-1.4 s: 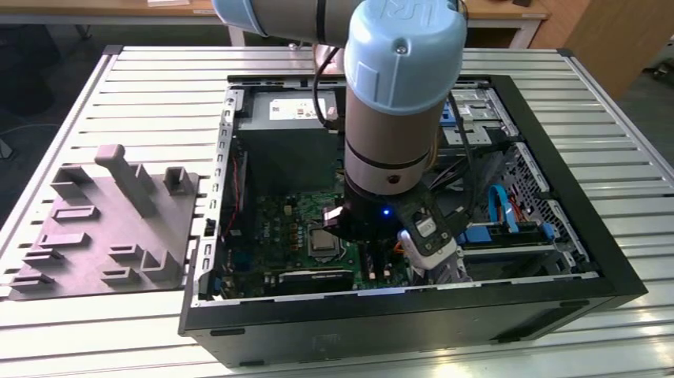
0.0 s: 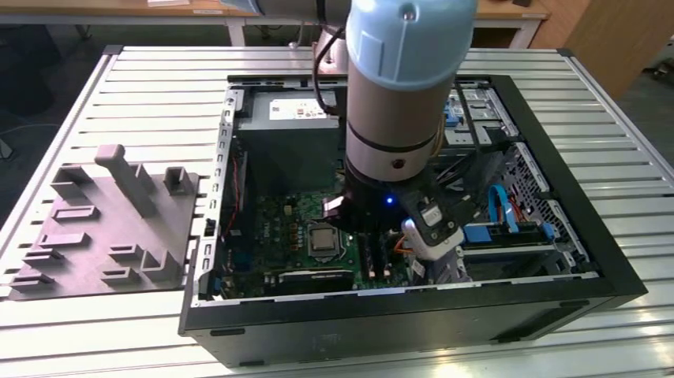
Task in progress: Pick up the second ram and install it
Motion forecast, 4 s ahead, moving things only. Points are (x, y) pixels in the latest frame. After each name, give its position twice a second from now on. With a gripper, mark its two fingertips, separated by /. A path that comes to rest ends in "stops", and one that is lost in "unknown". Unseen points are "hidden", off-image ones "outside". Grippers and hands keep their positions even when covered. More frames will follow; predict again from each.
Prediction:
gripper: (375, 245)/(375, 245) (376, 239)/(376, 239) (376, 239)/(376, 239) (376, 236)/(376, 236) (375, 231)/(374, 231) (372, 223)/(372, 223) stops

